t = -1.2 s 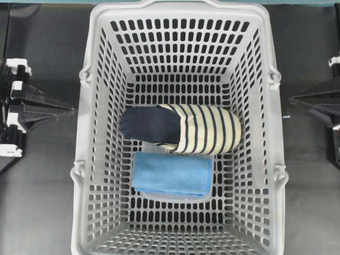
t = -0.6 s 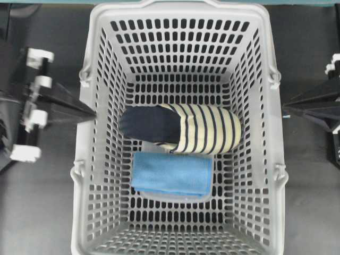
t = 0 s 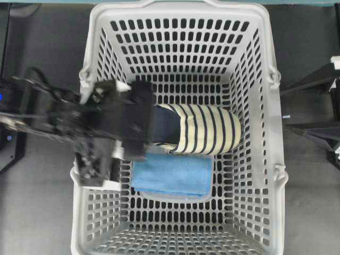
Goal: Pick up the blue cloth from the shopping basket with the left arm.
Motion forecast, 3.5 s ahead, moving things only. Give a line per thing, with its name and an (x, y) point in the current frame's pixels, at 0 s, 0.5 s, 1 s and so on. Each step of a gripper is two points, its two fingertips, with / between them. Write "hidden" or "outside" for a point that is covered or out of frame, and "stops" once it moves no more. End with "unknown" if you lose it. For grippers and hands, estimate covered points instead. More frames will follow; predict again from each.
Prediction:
blue cloth: (172, 174) (172, 174) (172, 174) (171, 174) (171, 175) (183, 174) (185, 174) (179, 171)
robot's left gripper: (158, 147)/(157, 152) (184, 148)/(179, 190) (189, 161)/(183, 199) (180, 168)/(177, 191) (183, 175)/(181, 184) (194, 165)/(192, 177) (193, 164)/(191, 176) (192, 162)/(190, 174)
robot's right gripper: (292, 141)/(289, 98) (292, 138)/(289, 96) (292, 142)/(289, 100) (292, 142)/(289, 100) (298, 142)/(294, 99) (302, 141)/(297, 99) stops

